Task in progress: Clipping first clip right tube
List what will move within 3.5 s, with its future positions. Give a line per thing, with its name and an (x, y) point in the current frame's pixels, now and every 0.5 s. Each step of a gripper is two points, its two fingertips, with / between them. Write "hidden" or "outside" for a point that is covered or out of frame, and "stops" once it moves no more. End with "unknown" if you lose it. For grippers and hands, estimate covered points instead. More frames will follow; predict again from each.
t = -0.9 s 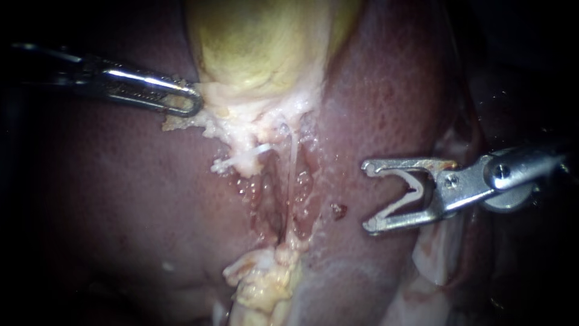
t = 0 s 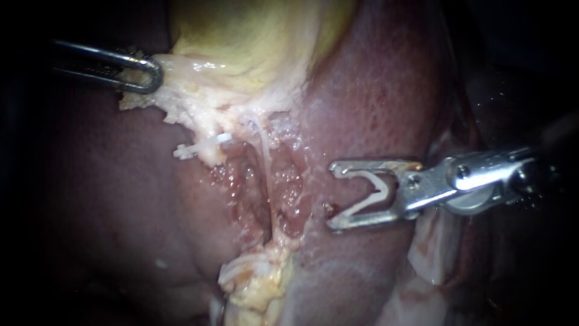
white surgical clip: (365, 194) (329, 207) (293, 219) (298, 211) (290, 212) (281, 242) (282, 257) (281, 253)
thin pale tube (cystic artery): (270, 179) (270, 179) (270, 179) (270, 179) (269, 179) (269, 187) (270, 192) (272, 192)
right gripper (clip applier): (330, 168)/(329, 225) (296, 183)/(295, 238) (261, 198)/(261, 251) (268, 191)/(267, 241) (260, 192)/(259, 241) (246, 224)/(250, 276) (244, 242)/(250, 290) (243, 248)/(246, 272)

